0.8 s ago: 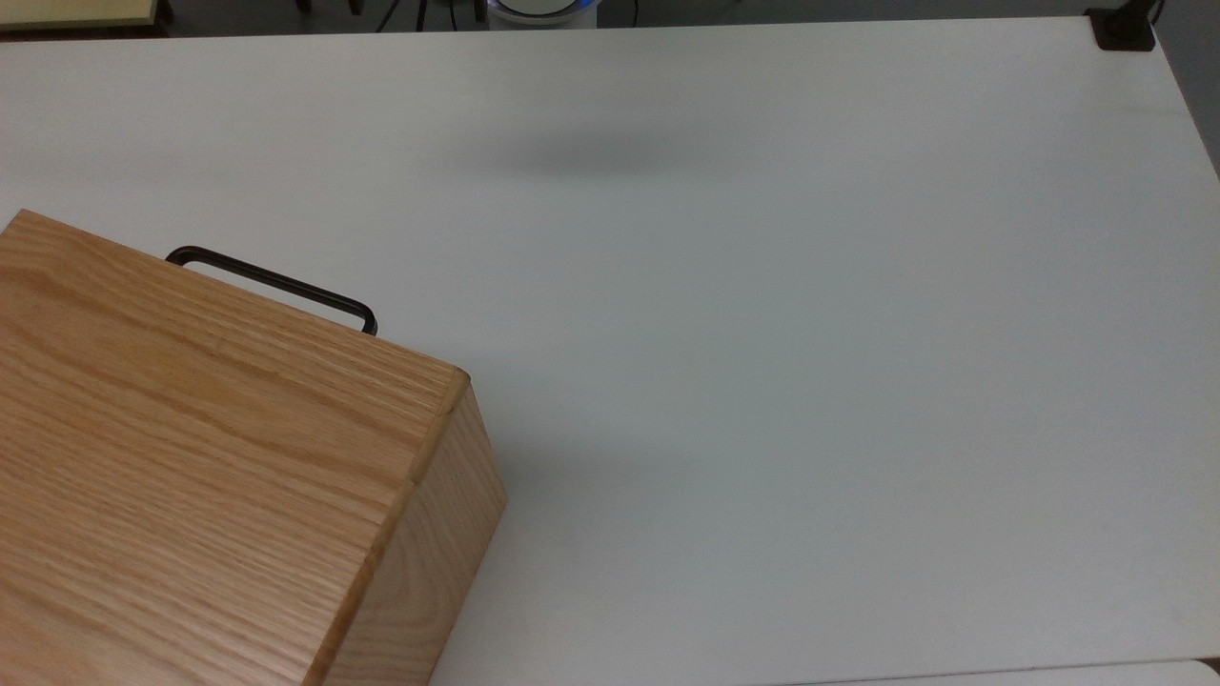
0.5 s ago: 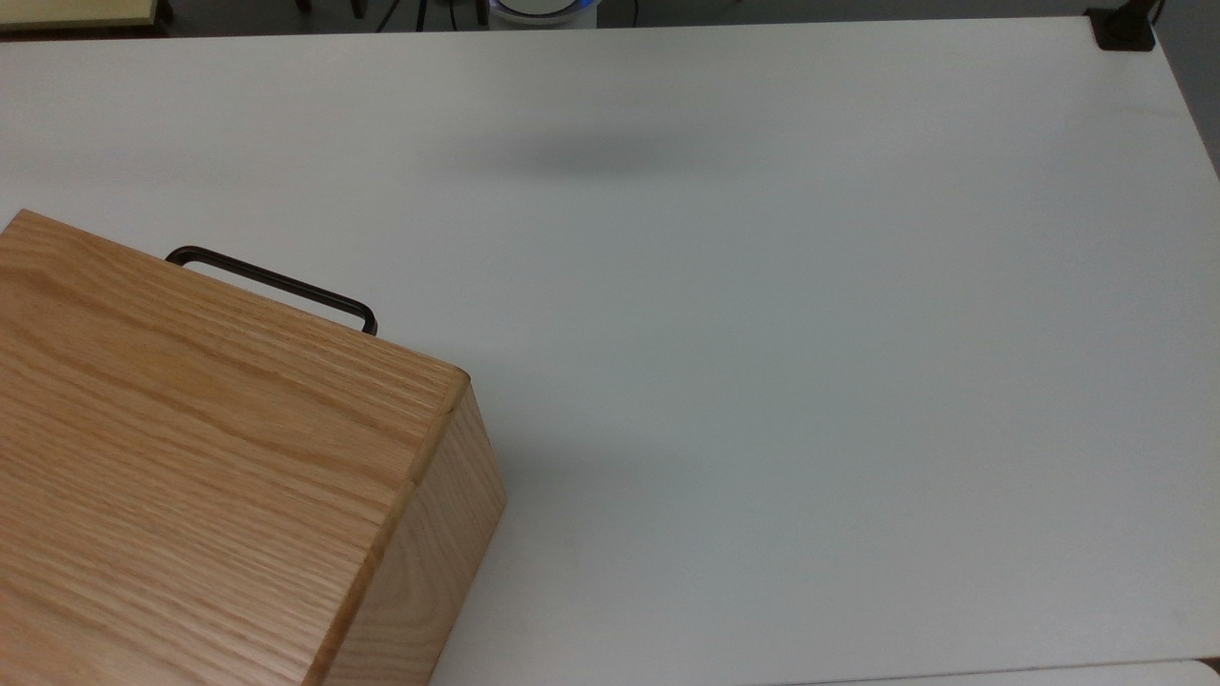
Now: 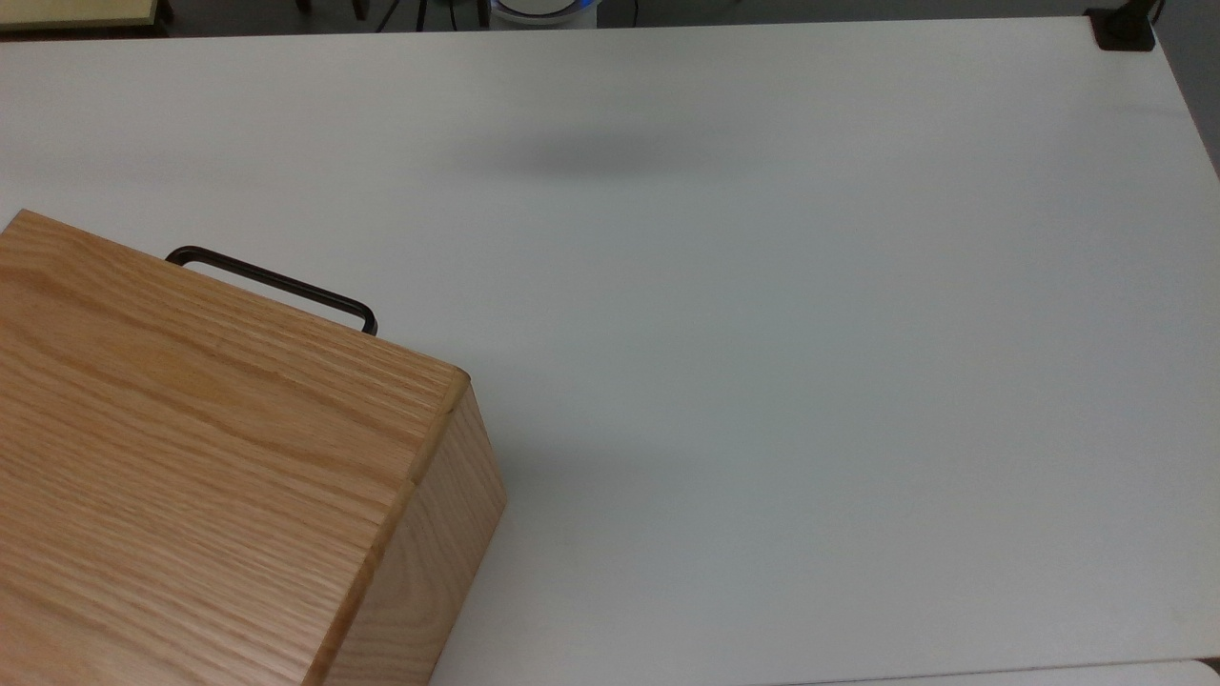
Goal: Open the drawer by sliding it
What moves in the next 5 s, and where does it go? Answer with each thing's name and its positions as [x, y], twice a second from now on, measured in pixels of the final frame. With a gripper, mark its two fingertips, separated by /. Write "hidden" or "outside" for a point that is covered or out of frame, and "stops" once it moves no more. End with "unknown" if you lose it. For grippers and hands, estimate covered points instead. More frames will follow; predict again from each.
wooden drawer with black handle: [179, 469] [179, 469] [179, 469] [179, 469] [179, 469] [179, 469] [179, 469] [187, 456] [227, 389] [284, 294] [326, 221]
gripper: [366, 17]/[477, 21] [366, 26]/[477, 30] [366, 55]/[464, 87] [376, 94]/[400, 134] [318, 195]/[306, 225] [297, 257]/[284, 280] [291, 279]/[283, 294] [282, 284]/[276, 295] [322, 210]/[319, 222] [370, 123]/[369, 134] [407, 55]/[409, 65]

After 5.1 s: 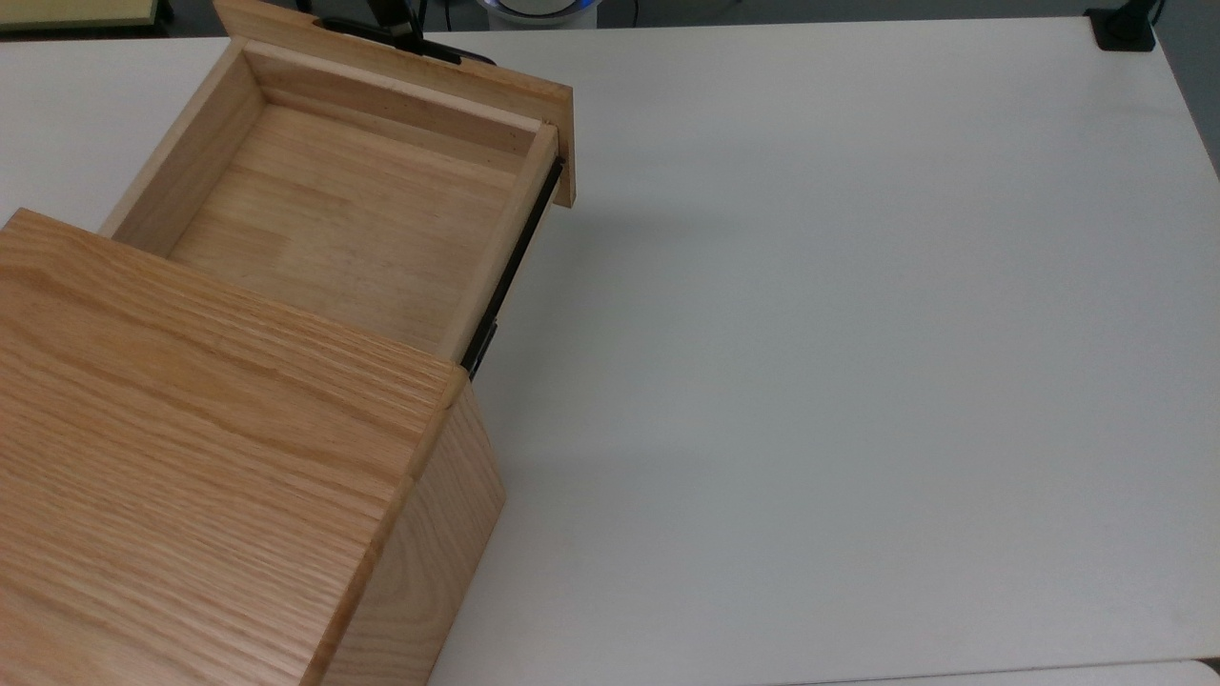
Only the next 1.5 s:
gripper: [409, 48]/[411, 60] outside/[419, 10] outside outside/[476, 17]

